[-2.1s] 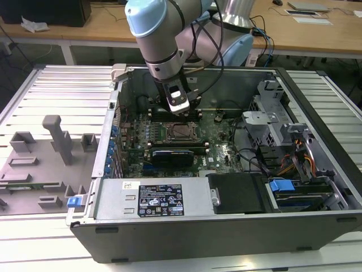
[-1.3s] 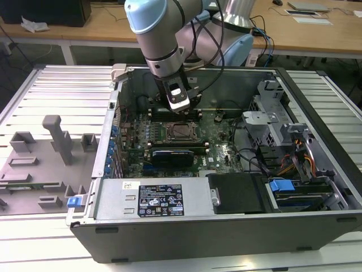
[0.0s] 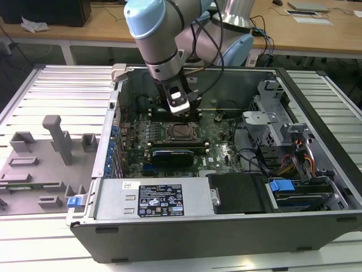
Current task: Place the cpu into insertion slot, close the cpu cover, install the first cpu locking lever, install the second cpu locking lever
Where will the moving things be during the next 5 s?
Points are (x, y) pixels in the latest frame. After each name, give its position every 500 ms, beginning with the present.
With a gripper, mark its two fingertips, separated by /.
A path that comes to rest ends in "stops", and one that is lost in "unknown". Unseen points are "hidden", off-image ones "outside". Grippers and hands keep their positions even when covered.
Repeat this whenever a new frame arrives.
gripper: (186, 121)/(186, 121) (186, 121)/(186, 121) (186, 121)/(186, 121) (186, 121)/(186, 121) (186, 120)/(186, 120) (186, 119)/(186, 119) (187, 115)/(187, 115) (186, 115)/(185, 115) (179, 116)/(179, 116) (178, 116)/(178, 116) (176, 119)/(176, 119)

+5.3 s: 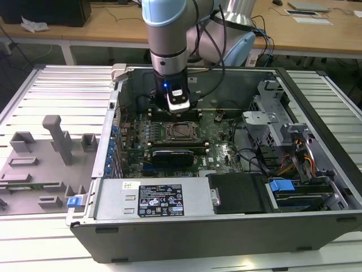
gripper: (176, 121)/(176, 121) (178, 124)/(178, 124) (182, 125)/(182, 125) (182, 127)/(182, 127) (182, 127)/(182, 127) (184, 127)/(183, 127) (184, 125)/(184, 125) (184, 123)/(184, 123) (184, 124)/(184, 124) stops

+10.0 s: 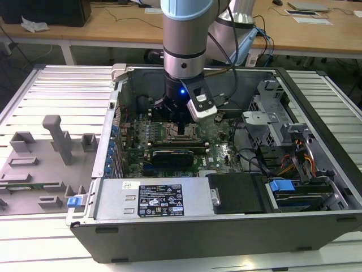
gripper: (183, 132)/(182, 132) (180, 132)/(180, 132) (179, 132)/(179, 132) (178, 132)/(178, 132) (177, 132)/(177, 132) (176, 134)/(176, 134) (176, 136)/(175, 136) stops

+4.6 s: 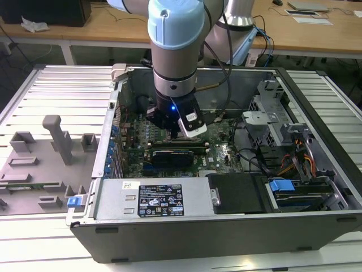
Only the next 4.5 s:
gripper: (175, 136)/(174, 136) (174, 137)/(173, 137) (172, 138)/(172, 138) (169, 140)/(169, 140) (169, 140)/(169, 140) (168, 140)/(168, 140) (165, 141)/(165, 141) stops

